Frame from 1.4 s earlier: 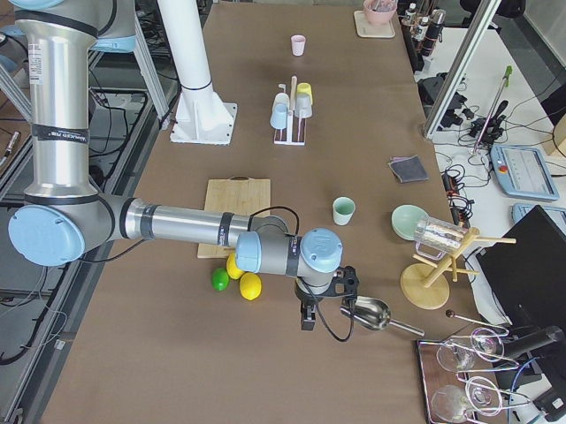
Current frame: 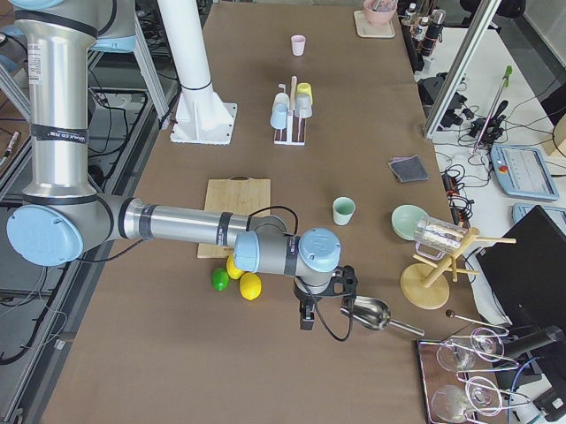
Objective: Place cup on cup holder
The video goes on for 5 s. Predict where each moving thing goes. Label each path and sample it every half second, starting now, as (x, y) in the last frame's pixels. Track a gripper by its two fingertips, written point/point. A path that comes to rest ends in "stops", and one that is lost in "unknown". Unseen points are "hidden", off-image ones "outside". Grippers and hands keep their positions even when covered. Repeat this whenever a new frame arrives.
robot's left gripper: outside outside outside outside outside outside/(334, 9) outside/(338, 7) (348, 3)/(333, 16) (339, 21)/(323, 30) (329, 27)/(313, 33) (324, 34)/(308, 33)
robot's right gripper: (305, 289)/(304, 321) (305, 289)/(305, 321) (307, 286)/(308, 318) (337, 247)/(342, 275) (350, 208)/(359, 230) (349, 193)/(360, 211) (351, 190)/(365, 207) (350, 193)/(366, 209) (346, 194)/(365, 208) (346, 188)/(366, 200) (340, 193)/(361, 204)

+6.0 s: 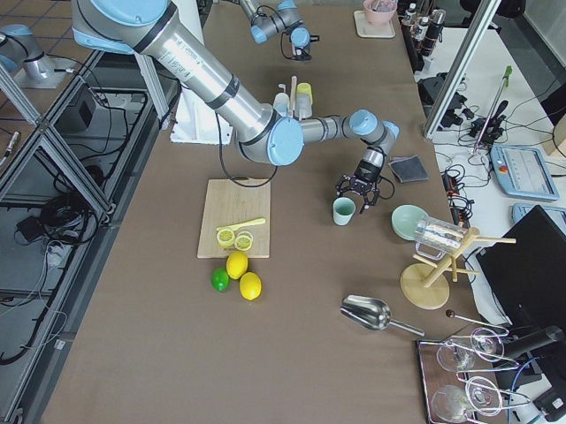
mint green cup: (343, 211) (344, 212) (344, 212) (343, 212) (342, 211) (341, 210) (341, 208) (342, 199) (352, 208) (364, 219) hidden
pink cup: hidden (298, 45) (298, 45) (298, 45) (298, 45) (299, 45) (300, 44) (301, 43) (302, 43) (302, 42) (308, 36)
robot's left gripper: (312, 41)/(296, 41) (308, 46)/(292, 46) (302, 49)/(287, 49) (299, 52)/(284, 50) (299, 52)/(284, 49) (303, 49)/(288, 46) (308, 49)/(293, 46) (309, 48)/(294, 46) (310, 47)/(295, 44) (310, 45)/(295, 43) (309, 42)/(297, 40)
robot's right gripper: (338, 204)/(359, 215) (337, 207)/(359, 218) (336, 206)/(358, 217) (335, 205)/(356, 217) (333, 205)/(354, 216) (331, 206)/(351, 217) (332, 207)/(348, 215) (332, 196)/(349, 204) (345, 198)/(361, 207) (358, 215)/(374, 226) (370, 203)/(386, 215)

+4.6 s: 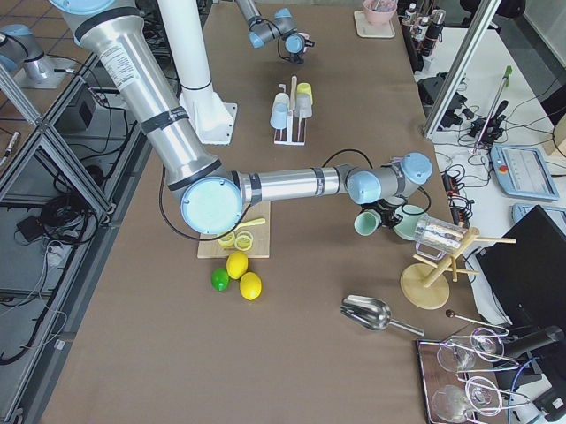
mint green cup: (367, 223) hidden hidden hidden (364, 132) (354, 116) (343, 100) (333, 86) (326, 87) (319, 87) (317, 91)
pink cup: (302, 42) (311, 34) (319, 27) (327, 18) (335, 9) (339, 13) (343, 19) (342, 25) (317, 32) (292, 39) (289, 50)
robot's left gripper: (309, 44)/(295, 42) (310, 41)/(299, 38) (324, 27)/(312, 25) (333, 15)/(321, 17) (340, 5)/(328, 10) (351, 2)/(340, 11) (355, 21)/(344, 30) (351, 26)/(340, 34) (335, 32)/(322, 38) (304, 45)/(289, 46) (294, 55)/(279, 55)
robot's right gripper: (361, 214)/(376, 226) (374, 197)/(390, 209) (383, 173)/(400, 185) (380, 152)/(396, 162) (370, 141)/(385, 150) (362, 121)/(377, 131) (345, 100)/(360, 109) (322, 85)/(337, 93) (316, 86)/(330, 91) (311, 89)/(326, 94) (306, 92)/(321, 97)

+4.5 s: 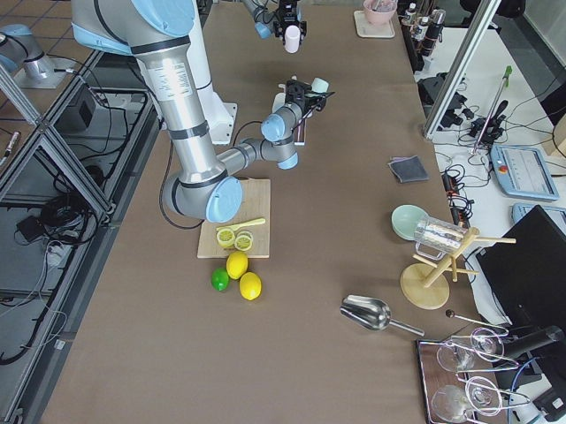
mint green cup: (319, 87) (316, 91) (314, 94) (311, 103) (308, 112) (305, 120) stops
pink cup: (292, 39) (289, 50) (286, 61) (285, 66) (284, 71) (283, 76) (282, 79) (281, 83) (281, 88) stops
robot's left gripper: (303, 45)/(289, 46) (294, 55)/(279, 55) (293, 68)/(278, 68) (294, 76)/(279, 76) (293, 81)/(278, 81) (290, 83)/(276, 82) (290, 82)/(275, 82) (292, 81)/(272, 80) (293, 78)/(273, 76) (318, 64)/(300, 67) (337, 52)/(326, 61)
robot's right gripper: (311, 89)/(326, 94) (306, 92)/(321, 97) (305, 95)/(319, 100) (304, 96)/(318, 101) (303, 98)/(318, 104) (302, 98)/(321, 105) (309, 116)/(331, 121) (319, 156)/(342, 166) (342, 189)/(357, 211) (357, 245)/(361, 274) (333, 297)/(326, 330)

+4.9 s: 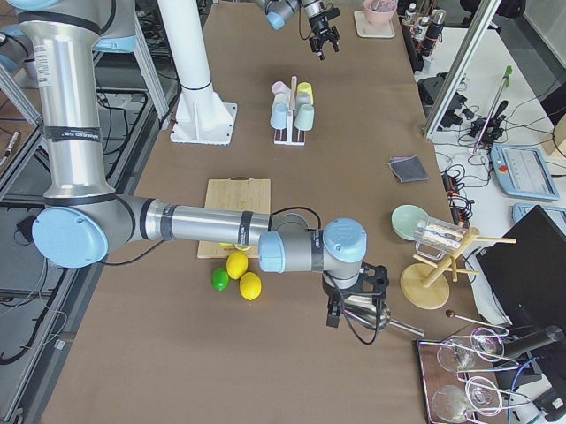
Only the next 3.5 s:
robot's left gripper: (337, 54)/(325, 62) (335, 39)/(330, 51) (321, 16)/(323, 23) outside/(309, 3) outside outside outside outside
robot's right gripper: (337, 291)/(331, 323) (320, 310)/(310, 344) (319, 307)/(309, 341) (325, 294)/(316, 328) (321, 297)/(311, 330) (317, 300)/(307, 334) stops

